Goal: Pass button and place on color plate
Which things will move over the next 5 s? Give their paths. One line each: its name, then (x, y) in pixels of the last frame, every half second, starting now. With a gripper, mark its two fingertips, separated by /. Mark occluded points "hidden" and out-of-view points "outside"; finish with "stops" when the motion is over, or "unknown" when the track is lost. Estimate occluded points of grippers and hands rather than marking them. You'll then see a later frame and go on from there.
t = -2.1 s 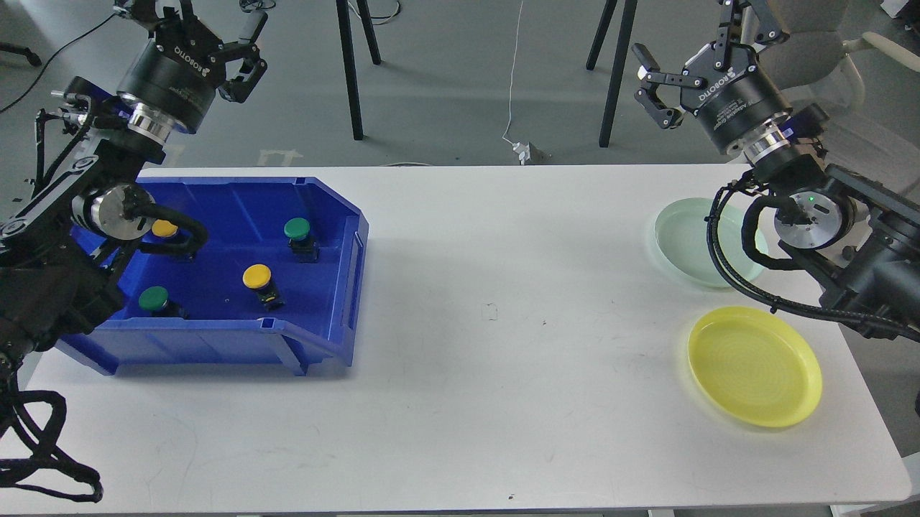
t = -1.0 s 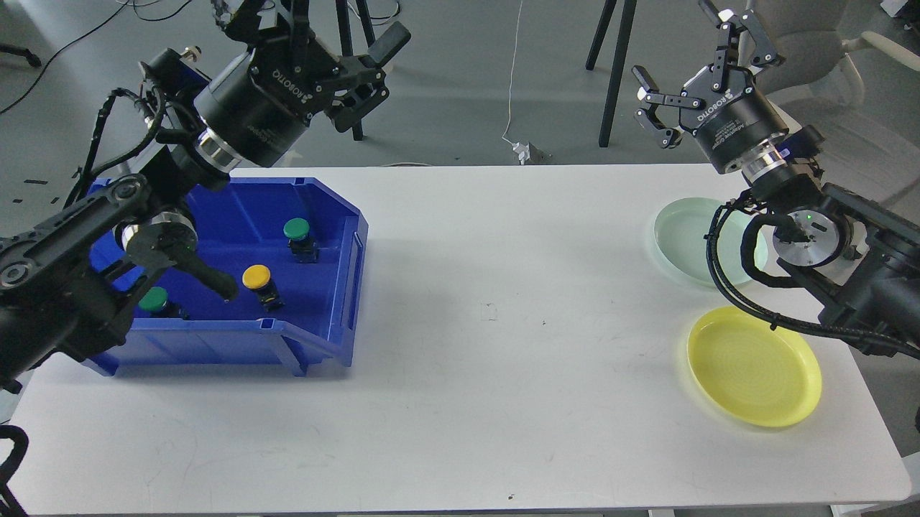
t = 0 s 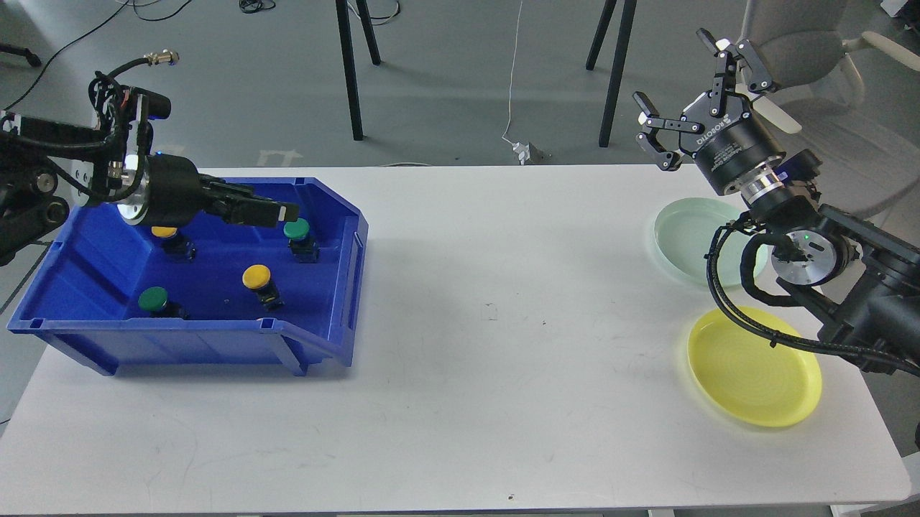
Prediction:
yellow push button: (263, 286) (263, 286) (263, 286) (263, 286) (264, 286) (267, 288) (264, 259) (249, 155) hidden (533, 109) (537, 110)
robot's left gripper: (290, 213)/(246, 201) (286, 255)/(243, 246) (277, 280)/(234, 274) (279, 281)/(238, 276) (278, 281)/(247, 277) (270, 279)/(261, 278) (271, 261)/(267, 260) (241, 80)/(237, 81) outside (507, 93)/(507, 101) (512, 95)/(512, 104)
robot's right gripper: (700, 34)/(641, 90) (699, 42)/(641, 98) (699, 48)/(641, 103) (701, 54)/(643, 108) (701, 56)/(644, 110) (701, 60)/(644, 114) (703, 58)/(645, 112) (719, 28)/(655, 83) (765, 5)/(693, 65) (623, 56)/(576, 123) (553, 77)/(519, 143)

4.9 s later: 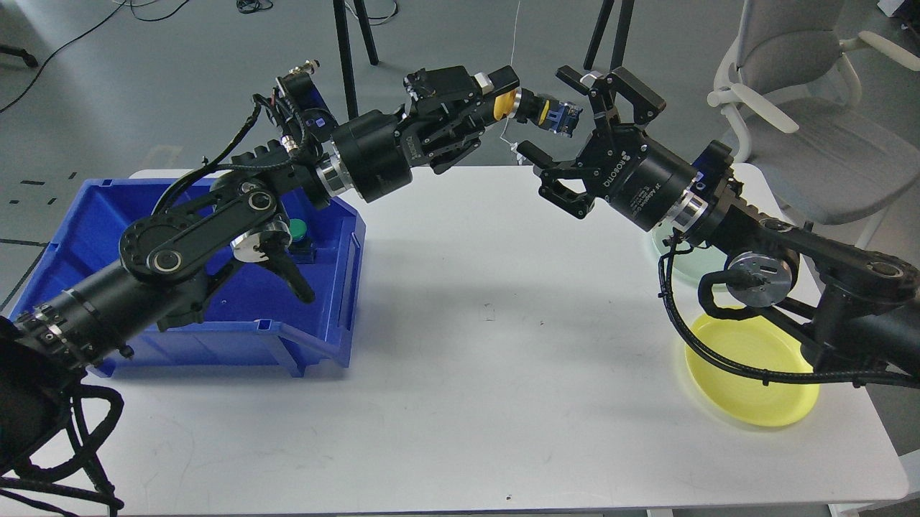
yellow push button: (538, 111) (536, 109) (532, 109) (535, 107) (539, 105) (567, 121) (688, 158) (744, 291) (772, 345) (766, 356) (730, 358)
robot's left gripper: (512, 95)/(512, 104) (512, 95)/(512, 104) (508, 93)/(508, 102) (513, 96)/(513, 105) (513, 87)/(513, 125) (511, 81)/(511, 127) (503, 77)/(506, 126) stops
robot's right gripper: (557, 75)/(522, 142) (542, 84)/(512, 143) (538, 84)/(522, 113) (539, 82)/(535, 88) (536, 84)/(534, 88) (534, 108)/(533, 111) (699, 146)/(697, 148) (750, 287)/(749, 290) (775, 328)/(770, 344) (785, 326)/(775, 357) (788, 282)/(768, 317)

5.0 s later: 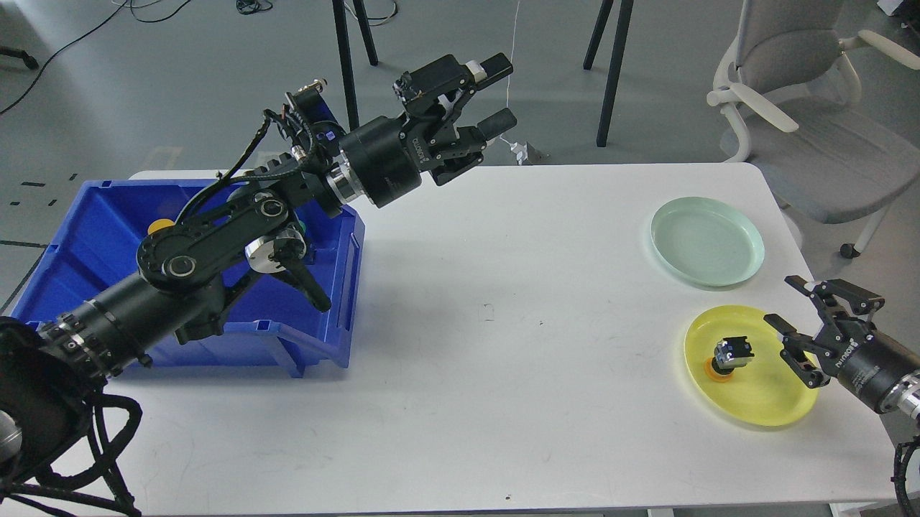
robot's left gripper: (505, 75)/(511, 127) (503, 73)/(509, 126) (502, 73)/(509, 126) (487, 63)/(497, 120) outside/(268, 29) (298, 94)/(278, 114) (236, 221)/(196, 211) (209, 258)/(165, 251) (199, 275)/(154, 269) (189, 286)/(142, 279) (183, 294)/(135, 287)
robot's right gripper: (790, 280)/(769, 315) (829, 220)/(797, 255) (841, 184)/(801, 219) (871, 23)/(802, 74) (764, 4)/(694, 65) (753, 42)/(689, 99) (758, 73)/(697, 126) (759, 75)/(698, 128) (759, 74)/(697, 128) (751, 78)/(691, 131) (750, 82)/(690, 135)

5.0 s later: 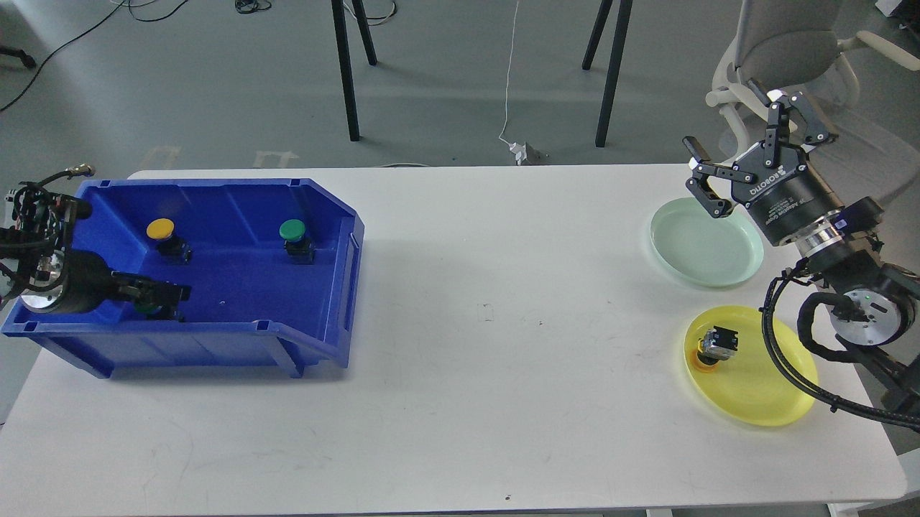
green push button: (158, 304) (158, 304) (158, 304) (158, 304) (158, 304) (158, 304) (158, 304) (159, 303) (161, 298) (230, 210) (347, 79)
robot's left gripper: (182, 294)/(135, 287) (174, 295)/(127, 289) (173, 298)/(126, 293) (170, 309)/(123, 302) (170, 306)/(127, 300) (169, 304)/(131, 299) (166, 303)/(136, 299) (163, 302)/(143, 299) (163, 289)/(145, 287) (181, 202)/(163, 202) (328, 63)/(323, 77)
robot's right gripper: (750, 82)/(691, 135) (752, 82)/(691, 134) (752, 84)/(692, 136) (752, 84)/(692, 136) (752, 86)/(692, 138) (752, 89)/(692, 141) (753, 89)/(693, 141) (753, 90)/(693, 141) (753, 89)/(693, 141) (748, 91)/(688, 142) (770, 64)/(703, 115)

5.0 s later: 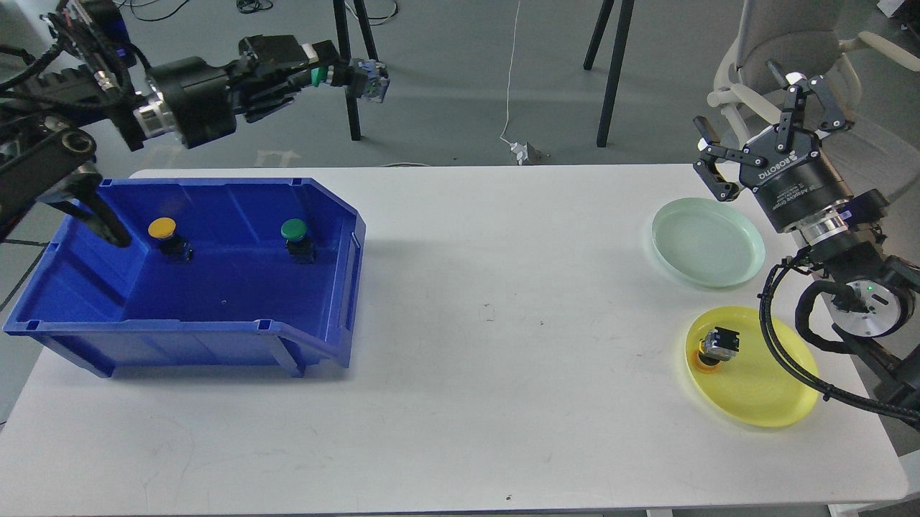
green push button: (349, 76) (532, 107) (544, 121) (545, 121) (545, 123) (544, 126) (551, 127) (580, 130) (752, 176) (730, 227) (732, 231)
robot's left gripper: (335, 62)/(330, 76) (524, 105)/(520, 123) (523, 105)/(518, 123) (524, 105)/(519, 123) (525, 105)/(520, 123) (524, 104)/(519, 123) (523, 95)/(513, 135) stops
robot's right gripper: (770, 63)/(702, 115) (728, 77)/(673, 136) (645, 77)/(601, 136) (576, 84)/(547, 136) (561, 95)/(539, 136) (543, 107)/(535, 123) (542, 112)/(539, 118) (582, 112)/(579, 117) (765, 175)/(763, 178) (734, 222)/(732, 227) (737, 217)/(731, 239)

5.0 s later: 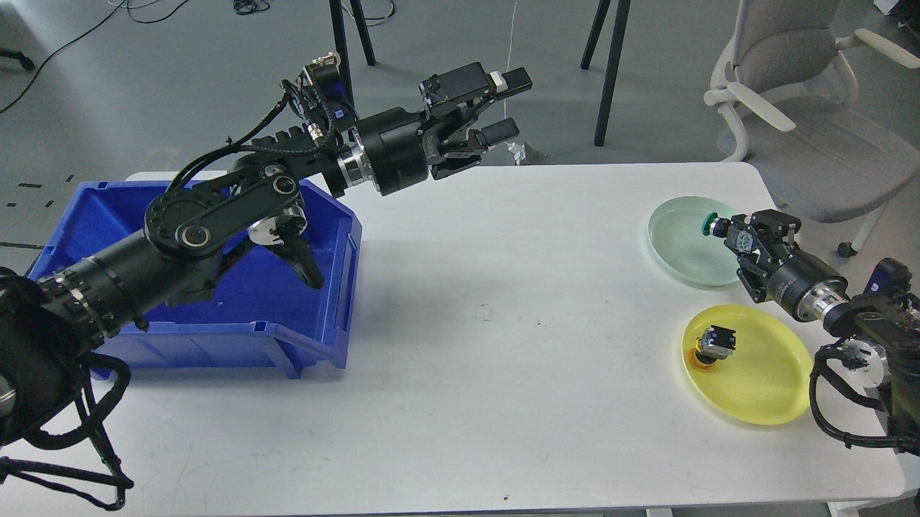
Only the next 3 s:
green push button: (732, 231) (736, 225) (732, 226) (733, 227) (726, 228) (684, 233) (684, 233)
robot's left gripper: (523, 89)/(513, 136) (523, 89)/(513, 136) (523, 88)/(513, 136) (523, 88)/(513, 136) (522, 89)/(513, 137) (521, 87)/(512, 136) (339, 16)/(352, 74)
robot's right gripper: (737, 217)/(731, 239) (747, 206)/(736, 235) (747, 208)/(736, 238) (751, 209)/(739, 239) (754, 207)/(740, 241) (761, 197)/(740, 240) (742, 25)/(674, 78)

